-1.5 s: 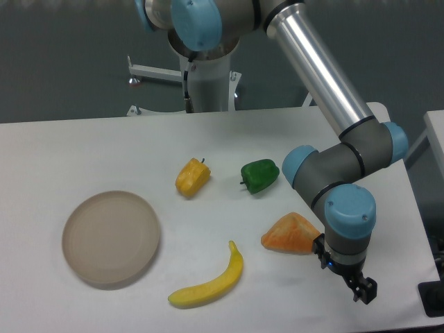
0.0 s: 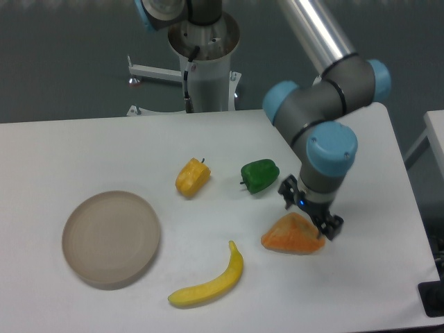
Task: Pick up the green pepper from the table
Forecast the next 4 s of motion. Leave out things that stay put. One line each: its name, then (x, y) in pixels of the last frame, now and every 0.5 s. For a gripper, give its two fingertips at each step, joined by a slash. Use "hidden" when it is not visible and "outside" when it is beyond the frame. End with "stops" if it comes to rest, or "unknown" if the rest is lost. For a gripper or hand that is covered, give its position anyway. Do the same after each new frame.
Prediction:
green pepper: (260, 176) (260, 176) (260, 176) (260, 176) (260, 176) (260, 176) (259, 175) (259, 176) (267, 182)
gripper: (319, 232)/(290, 205) (287, 195)/(264, 167) (276, 179)/(254, 151) (276, 182)/(254, 155) (273, 184)/(252, 157) (269, 182)/(249, 155) (266, 184)/(246, 157) (264, 181)/(251, 165) (281, 193)/(268, 177)

